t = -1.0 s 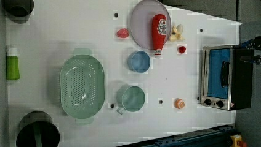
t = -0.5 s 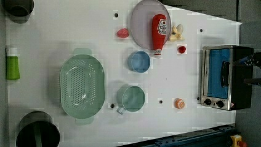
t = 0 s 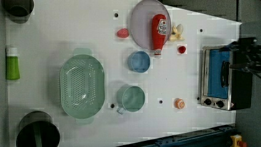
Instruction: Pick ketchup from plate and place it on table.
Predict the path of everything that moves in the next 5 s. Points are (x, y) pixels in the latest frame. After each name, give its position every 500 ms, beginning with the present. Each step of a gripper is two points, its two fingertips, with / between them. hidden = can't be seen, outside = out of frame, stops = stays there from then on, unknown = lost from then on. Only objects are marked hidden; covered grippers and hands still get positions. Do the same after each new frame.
red ketchup bottle: (159, 33) (159, 33) (159, 33) (159, 33) (159, 32) (160, 31) (167, 32) (204, 41) (222, 53) (192, 73) (172, 79)
black robot gripper: (219, 50)/(230, 66) (197, 46)/(209, 57) (175, 42)/(188, 48) (157, 39)/(171, 43) (149, 37)/(164, 39) (151, 33)/(165, 35) (159, 34)/(173, 36) (193, 41)/(209, 44) (210, 50)/(228, 56) (182, 71)/(197, 78) (169, 75)/(181, 84)

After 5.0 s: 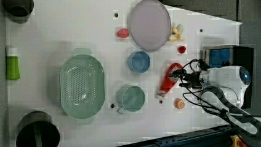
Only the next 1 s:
black robot gripper: (168, 75)/(180, 85) (183, 68)/(194, 78) (227, 51)/(242, 67)

